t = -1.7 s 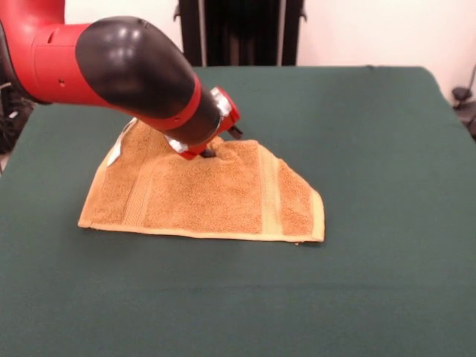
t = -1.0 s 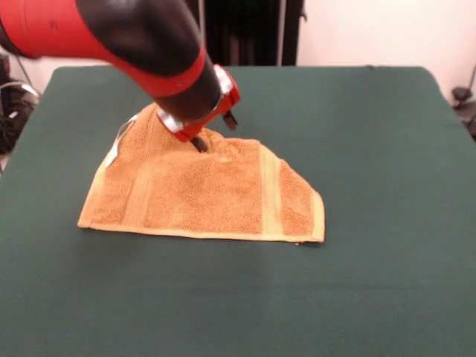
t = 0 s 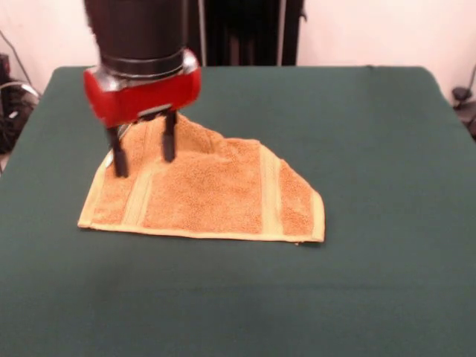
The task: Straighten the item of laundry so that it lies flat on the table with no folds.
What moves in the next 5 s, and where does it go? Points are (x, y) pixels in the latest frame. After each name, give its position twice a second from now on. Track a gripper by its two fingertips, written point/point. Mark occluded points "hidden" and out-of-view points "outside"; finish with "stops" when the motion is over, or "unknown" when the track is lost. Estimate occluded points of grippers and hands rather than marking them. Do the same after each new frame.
orange towel: (196, 184) (196, 184) (196, 184) (196, 184) (195, 184) (189, 185) (181, 187) (173, 190) (132, 211) (108, 227) (103, 233)
gripper: (163, 164)/(129, 175) (120, 187)/(87, 196) (125, 192)/(94, 202) (129, 194)/(100, 204) (129, 180)/(103, 191) (120, 182)/(94, 193) (95, 191)/(95, 191) (87, 197)/(87, 197) (32, 230)/(32, 230) (10, 256)/(10, 256) (13, 260)/outside

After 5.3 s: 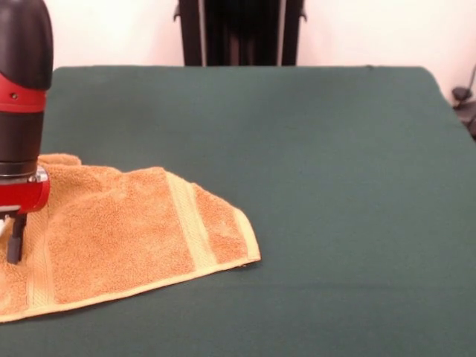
orange towel: (103, 234) (103, 234) (103, 234) (103, 234) (103, 234) (103, 234) (103, 234) (89, 239) (84, 241) (85, 241) (90, 239)
gripper: (10, 263)/outside (24, 258)/outside (51, 239)/(16, 249) (58, 216)/(24, 226) (68, 180)/(36, 190) (71, 162)/(40, 172) (65, 164)/(34, 174) (34, 193)/(1, 201) (3, 201)/(3, 201) (3, 201)/(3, 201) (17, 191)/(17, 191)

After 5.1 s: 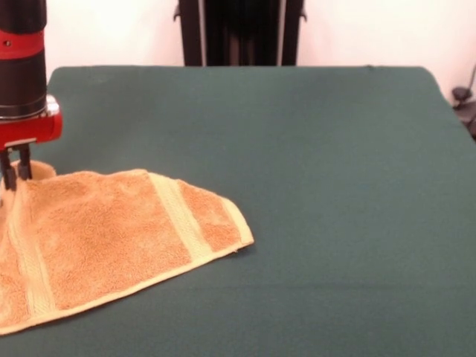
orange towel: (91, 238) (97, 235) (102, 231) (103, 229) stops
gripper: (23, 186)/(23, 186) (35, 176)/(35, 176) (39, 172)/(39, 172) (60, 164)/(28, 171) (65, 162)/(34, 170) (74, 158)/(43, 166) (84, 148)/(52, 157) (83, 141)/(52, 149) (91, 137)/(60, 145) (92, 124)/(61, 132) (79, 125)/(45, 130)

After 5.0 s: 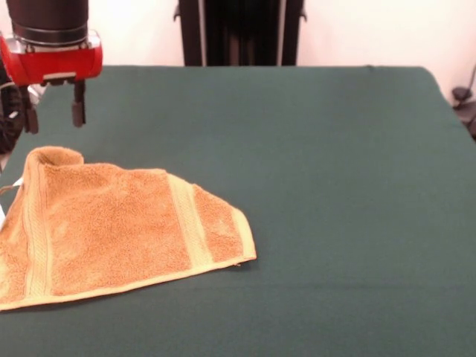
gripper: (77, 125)/(43, 130) (74, 124)/(41, 128) (92, 127)/(61, 133) (120, 139)/(91, 147) (153, 146)/(126, 156) (163, 151)/(137, 162) (169, 154)/(145, 166) (178, 158)/(155, 170) (178, 158)/(155, 171) (162, 160)/(142, 171) (159, 163)/(142, 174)

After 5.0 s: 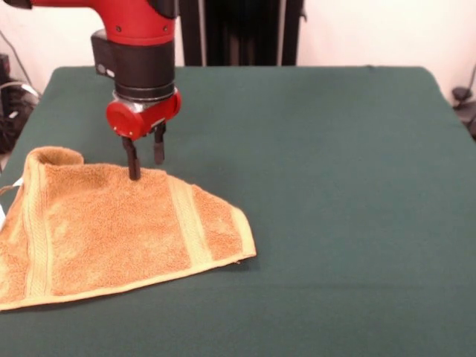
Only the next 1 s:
gripper: (159, 163)/(142, 174) (167, 174)/(151, 186) (158, 186)/(156, 188)

